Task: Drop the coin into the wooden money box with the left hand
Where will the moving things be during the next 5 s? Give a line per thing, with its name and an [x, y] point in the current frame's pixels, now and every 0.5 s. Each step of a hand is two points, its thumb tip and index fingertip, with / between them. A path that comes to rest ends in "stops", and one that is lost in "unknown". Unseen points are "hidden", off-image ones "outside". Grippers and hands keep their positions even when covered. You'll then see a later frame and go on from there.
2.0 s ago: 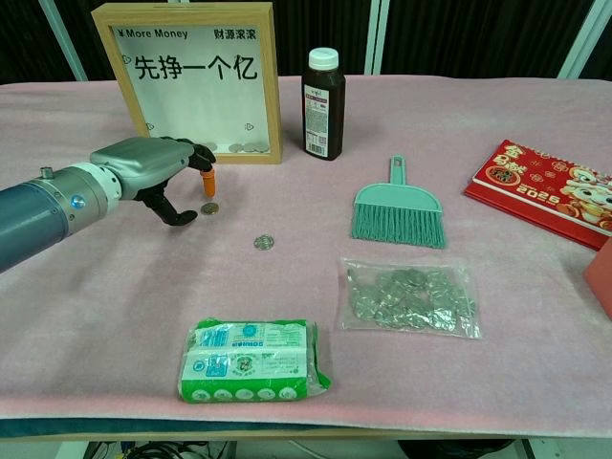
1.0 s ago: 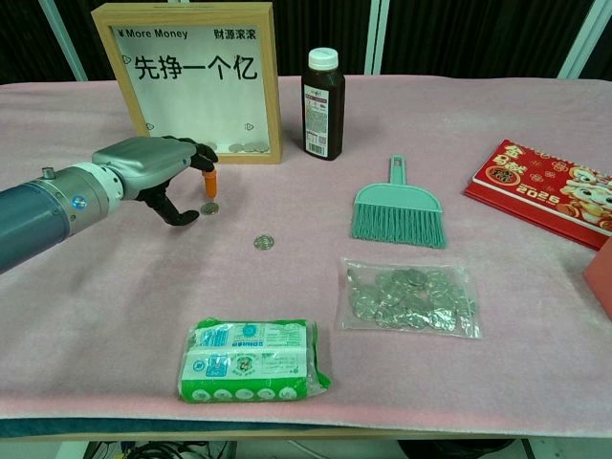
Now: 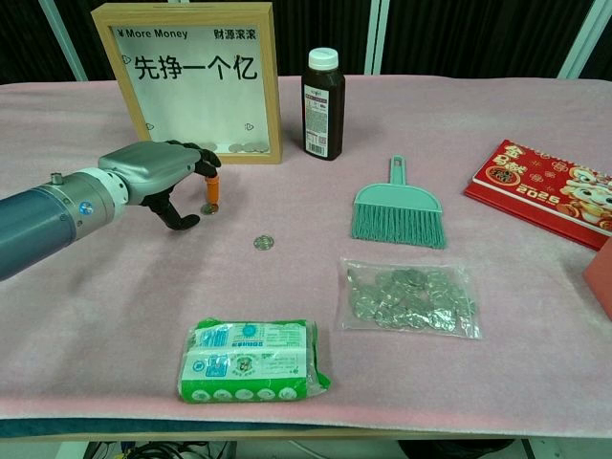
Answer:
silver coin: [209, 208] [208, 208] [208, 208] [208, 208] [209, 208] [210, 206] [211, 203] [211, 203] [210, 203] [210, 201] [208, 193]
left robot hand: [198, 219]/[213, 203] [197, 220]/[211, 206] [199, 218]/[212, 207] [201, 216]/[212, 206] [203, 214]/[213, 205] [207, 209]/[217, 199] [210, 203]/[219, 195] [209, 203]/[215, 197] [207, 203]/[211, 199] [206, 201]/[210, 197] [204, 191]/[208, 188]

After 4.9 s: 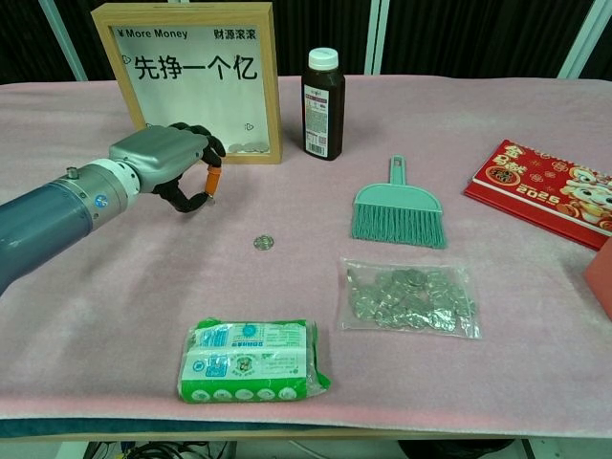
silver coin: [209, 198] [200, 175] [125, 79] hidden hidden hidden hidden [179, 0] [182, 4] [208, 143] [220, 147]
left robot hand: [206, 196]/[209, 193] [196, 171]/[200, 168] [120, 76]/[124, 71] outside outside outside outside outside [174, 1]/[184, 0] [178, 4]/[186, 1] outside

